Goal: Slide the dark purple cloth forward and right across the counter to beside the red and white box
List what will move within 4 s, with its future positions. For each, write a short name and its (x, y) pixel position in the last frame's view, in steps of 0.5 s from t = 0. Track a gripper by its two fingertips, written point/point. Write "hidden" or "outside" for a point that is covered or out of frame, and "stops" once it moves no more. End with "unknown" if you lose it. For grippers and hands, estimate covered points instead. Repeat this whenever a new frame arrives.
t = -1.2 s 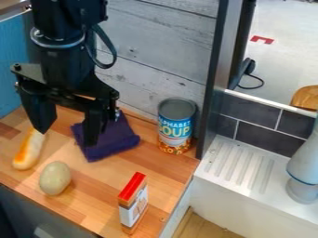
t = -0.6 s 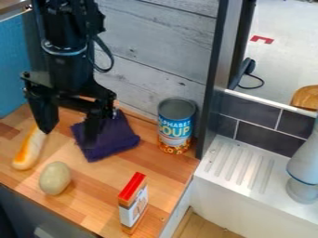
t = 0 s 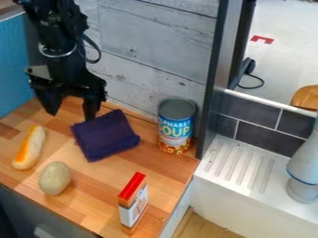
dark purple cloth: (105, 136) (105, 136) (105, 136) (105, 136) (114, 138) (130, 145) (132, 156) (130, 167) (129, 174)
alphabet soup can: (176, 126) (176, 126) (176, 126) (176, 126) (176, 126) (180, 128) stops
black robot gripper: (53, 115)/(89, 122) (53, 119)/(84, 121) (62, 137)/(91, 133) (65, 143)/(93, 141) (77, 150)/(106, 148) (94, 159)/(123, 157) (94, 170)/(123, 169) (89, 180)/(120, 180) (86, 187)/(118, 187)

